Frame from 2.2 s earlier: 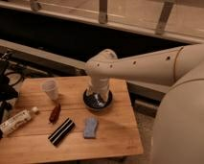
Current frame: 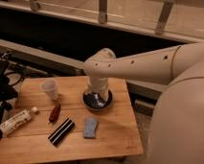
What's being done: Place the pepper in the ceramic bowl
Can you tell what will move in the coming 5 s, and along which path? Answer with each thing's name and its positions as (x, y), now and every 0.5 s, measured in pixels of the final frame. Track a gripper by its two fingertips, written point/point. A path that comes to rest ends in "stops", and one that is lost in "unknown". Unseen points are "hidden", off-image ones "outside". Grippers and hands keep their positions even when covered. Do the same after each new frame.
robot's right gripper: (86, 94)/(108, 100) (80, 92)/(108, 98) (77, 92)/(105, 98) (76, 92)/(104, 97) (75, 91)/(103, 97) (60, 93)/(88, 97) (46, 107)/(75, 103) (46, 108)/(75, 105) (44, 112)/(73, 108) (41, 116)/(70, 112) (39, 116)/(68, 111)

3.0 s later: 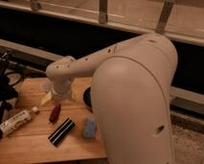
dark red pepper: (55, 114) (55, 114) (54, 114) (54, 114) (54, 115) (53, 115) (53, 115) (52, 115) stops
robot's right gripper: (46, 107)/(75, 103) (46, 108)/(75, 105) (44, 112)/(73, 108) (41, 116)/(70, 112) (39, 116)/(68, 111) (36, 112)/(64, 107) (40, 109)/(66, 106) (40, 109)/(66, 107) (39, 111)/(65, 109) (43, 112)/(60, 111) (49, 112)/(53, 112)

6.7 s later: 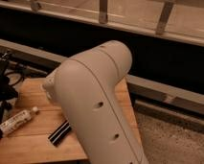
dark red pepper: hidden (80, 110) (80, 110) (80, 111) (80, 111) (80, 111) (80, 111) (82, 112) (78, 111) (76, 109) (75, 107)
black ceramic bowl: hidden hidden (98, 99) hidden hidden hidden hidden hidden hidden hidden (102, 96)
robot's right gripper: (48, 106)/(63, 104) (63, 101)/(84, 101) (73, 104)/(93, 107) (63, 104)/(83, 106) (59, 109)/(80, 110) (64, 110)/(84, 111) (69, 111)/(86, 112) (76, 110)/(80, 111) (77, 109)/(78, 110) (76, 109)/(77, 109) (75, 106)/(76, 106)

